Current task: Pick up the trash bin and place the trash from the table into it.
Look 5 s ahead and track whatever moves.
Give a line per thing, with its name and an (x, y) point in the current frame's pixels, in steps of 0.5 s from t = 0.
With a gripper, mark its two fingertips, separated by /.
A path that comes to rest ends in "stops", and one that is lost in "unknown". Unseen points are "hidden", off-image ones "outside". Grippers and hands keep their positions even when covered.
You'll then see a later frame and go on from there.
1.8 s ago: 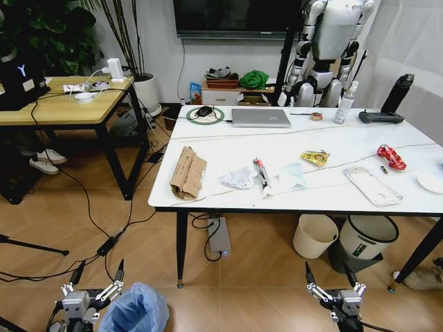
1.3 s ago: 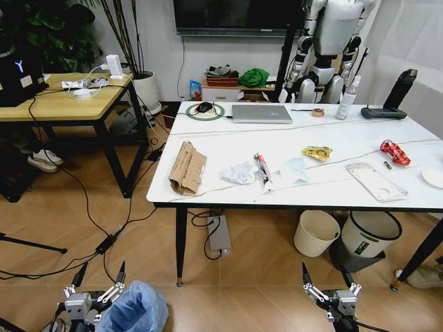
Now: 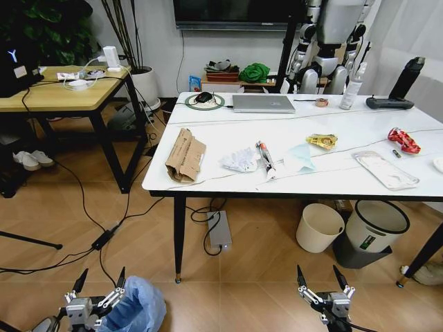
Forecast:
trash bin with blue liner: (130, 311) (129, 309) (128, 308) (126, 307) (124, 306) (122, 306) (122, 306) (122, 306) (123, 307) (129, 309) (144, 303)
brown cardboard piece: (185, 156) (184, 150) (184, 145) (183, 139) (182, 134) (181, 131) (181, 131) (181, 131) (181, 131) (181, 132) (182, 136)
toothpaste tube: (266, 160) (267, 154) (269, 149) (270, 144) (271, 139) (271, 136) (271, 136) (271, 136) (271, 136) (271, 136) (270, 141)
crumpled white paper: (239, 160) (240, 155) (240, 149) (241, 143) (241, 138) (242, 134) (242, 134) (242, 134) (242, 134) (241, 135) (241, 140)
light blue face mask: (299, 158) (301, 153) (303, 147) (305, 142) (307, 137) (308, 133) (308, 133) (308, 133) (308, 133) (308, 134) (306, 139)
robot's left gripper: (88, 271)/(121, 269) (87, 273)/(120, 271) (88, 278)/(121, 275) (87, 279)/(120, 276) (85, 284)/(117, 280) (57, 319)/(89, 310) (64, 322)/(93, 311) (73, 323)/(96, 314) (86, 320)/(93, 317) (97, 310)/(97, 310) (107, 310)/(107, 310)
robot's right gripper: (331, 268)/(300, 269) (328, 268)/(298, 269) (328, 269)/(297, 270) (327, 269)/(296, 271) (324, 270)/(293, 272) (315, 271)/(285, 273) (305, 273)/(276, 276) stops

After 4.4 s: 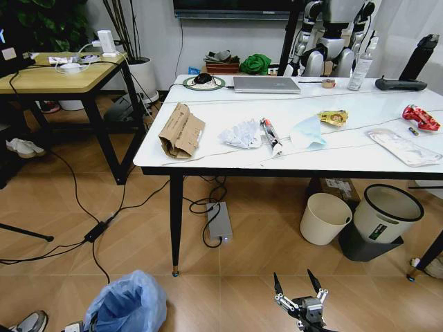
trash bin with blue liner: (127, 310) (141, 304) (155, 298) (165, 293) (168, 292) (171, 291) stops
brown cardboard piece: (181, 131) (182, 135) (182, 140) (183, 145) (184, 150) (185, 155) (186, 160) (187, 165) (187, 170) (188, 175) (189, 179)
toothpaste tube: (271, 136) (270, 140) (269, 144) (268, 149) (267, 154) (266, 159) (264, 164) (263, 168) (263, 173) (262, 177) (261, 181)
crumpled white paper: (242, 134) (241, 139) (241, 144) (240, 149) (239, 155) (239, 160) (238, 165) (238, 170) (238, 175) (237, 180) (237, 184)
light blue face mask: (308, 133) (306, 138) (305, 142) (303, 147) (301, 153) (299, 158) (297, 163) (295, 168) (293, 173) (292, 178) (290, 182)
robot's left gripper: (95, 314)/(95, 314) (104, 308)/(104, 308) (122, 283)/(122, 283) (124, 288)/(125, 288) (129, 286)/(129, 286) (134, 285)/(134, 285) (135, 285)/(135, 285) (136, 285)/(136, 285) (136, 285)/(136, 285) (136, 285)/(136, 285) (129, 284)/(129, 284)
robot's right gripper: (306, 272)/(277, 276) (307, 272)/(278, 276) (313, 274)/(283, 278) (314, 275)/(285, 279) (313, 275)/(284, 279) (313, 276)/(284, 280) (313, 275)/(284, 279) (312, 275)/(283, 279) (311, 275)/(282, 279) (311, 274)/(282, 279) (314, 271)/(284, 275)

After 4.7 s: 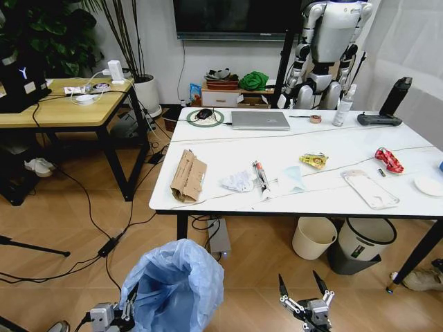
trash bin with blue liner: (172, 292) (172, 295) (172, 298) (168, 297) (160, 294) (152, 290) (136, 304) (125, 306) (122, 305) stops
brown cardboard piece: (188, 176) (189, 180) (189, 184) (190, 187) (190, 189) stops
toothpaste tube: (262, 179) (261, 183) (260, 187) (259, 189) stops
crumpled white paper: (237, 182) (237, 186) (236, 190) (236, 193) stops
light blue face mask: (291, 180) (290, 184) (288, 188) (287, 190) stops
robot's left gripper: (135, 285)/(135, 285) (133, 287)/(134, 287) (138, 291)/(138, 291) (130, 298)/(131, 298) (114, 290)/(114, 290) (113, 287)/(113, 287) (99, 300)/(99, 300) (82, 305)/(82, 305) (78, 311)/(78, 311) (78, 309)/(78, 309) (78, 306)/(79, 306)
robot's right gripper: (311, 274)/(282, 278) (314, 270)/(284, 274) (315, 263)/(285, 268) (314, 260)/(285, 264) (317, 258)/(286, 260) (313, 261)/(283, 263) (312, 230)/(281, 230) (238, 183)/(209, 186) (181, 186)/(152, 196) (190, 192)/(166, 203) (192, 198)/(180, 203)

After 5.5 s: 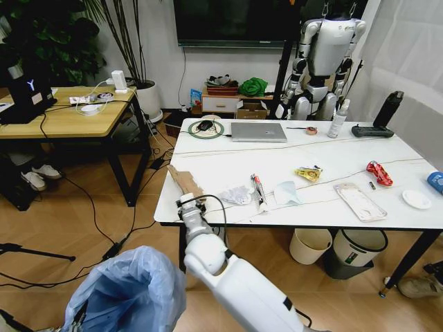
trash bin with blue liner: (125, 301) (149, 288) (143, 291) (134, 292) (134, 290) (136, 288) (138, 285) (141, 282) (142, 282) (143, 281) (147, 277)
brown cardboard piece: (188, 187) (166, 163) (134, 221) (121, 246) (123, 259) (128, 271) (133, 284) (136, 285) (137, 284) (138, 282) (141, 277)
toothpaste tube: (258, 192) (258, 192) (258, 192) (258, 192) (258, 192) (258, 192) (258, 192) (258, 192) (258, 192) (253, 191) (255, 177)
robot's left gripper: (83, 304)/(84, 304) (108, 292)/(108, 292) (107, 294)/(108, 294) (93, 299)/(93, 299) (95, 292)/(95, 292) (93, 286)/(93, 286) (95, 288)/(95, 288) (100, 286)/(100, 285) (101, 284)/(101, 284) (102, 282)/(102, 282) (106, 275)/(106, 274)
robot's right gripper: (189, 197)/(188, 197) (180, 184)/(180, 184) (160, 249)/(160, 249) (152, 271)/(151, 271) (136, 264)/(136, 264) (162, 251)/(148, 263) (202, 206)/(176, 221) (267, 196)/(243, 200) (265, 202)/(248, 204) (261, 204)/(256, 205) (264, 197)/(264, 197)

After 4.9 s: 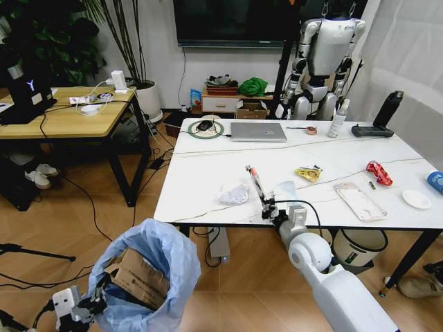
trash bin with blue liner: (145, 277) (154, 273) (153, 269) (151, 266) (149, 264) (148, 266) (149, 267) stops
brown cardboard piece: (138, 279) (149, 271) (147, 263) stops
toothpaste tube: (258, 185) (244, 148) (145, 173) (110, 203) (111, 234) (137, 250) (151, 256) stops
crumpled white paper: (233, 194) (233, 194) (233, 194) (233, 194) (233, 194) (233, 194) (233, 194) (233, 194) (232, 195) (230, 195) (191, 201)
robot's left gripper: (104, 277)/(104, 277) (117, 264)/(117, 264) (119, 255)/(119, 255) (113, 257)/(113, 257) (111, 257)/(111, 256) (109, 258)/(109, 258) (111, 260)/(111, 260) stops
robot's right gripper: (263, 201)/(262, 201) (247, 171)/(247, 171) (172, 192)/(171, 192) (131, 231)/(131, 231) (147, 231)/(140, 238) (172, 187)/(150, 202) (238, 172)/(217, 182) (246, 182)/(229, 194) (236, 188)/(227, 195) (232, 199)/(232, 200) (211, 177)/(211, 177)

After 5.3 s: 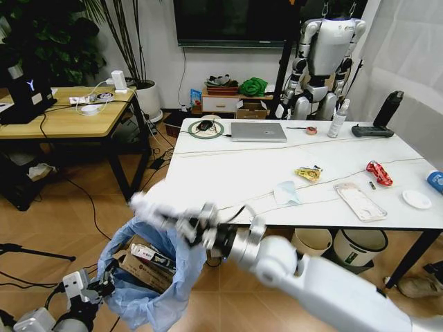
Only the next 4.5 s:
crumpled white paper: (154, 206) (141, 263) (158, 275) (159, 275) stops
light blue face mask: (286, 193) (286, 193) (286, 193) (286, 193) (286, 193) (286, 193) (269, 186) (204, 192) (143, 237) (154, 255)
robot's right gripper: (166, 204)/(166, 204) (143, 257)/(139, 264) (197, 178)/(181, 194) (301, 160)/(278, 168) (305, 188)/(286, 193) (298, 190)/(291, 193) (292, 188)/(292, 188) (210, 178)/(210, 178) (146, 225)/(146, 225) (171, 223)/(162, 238)

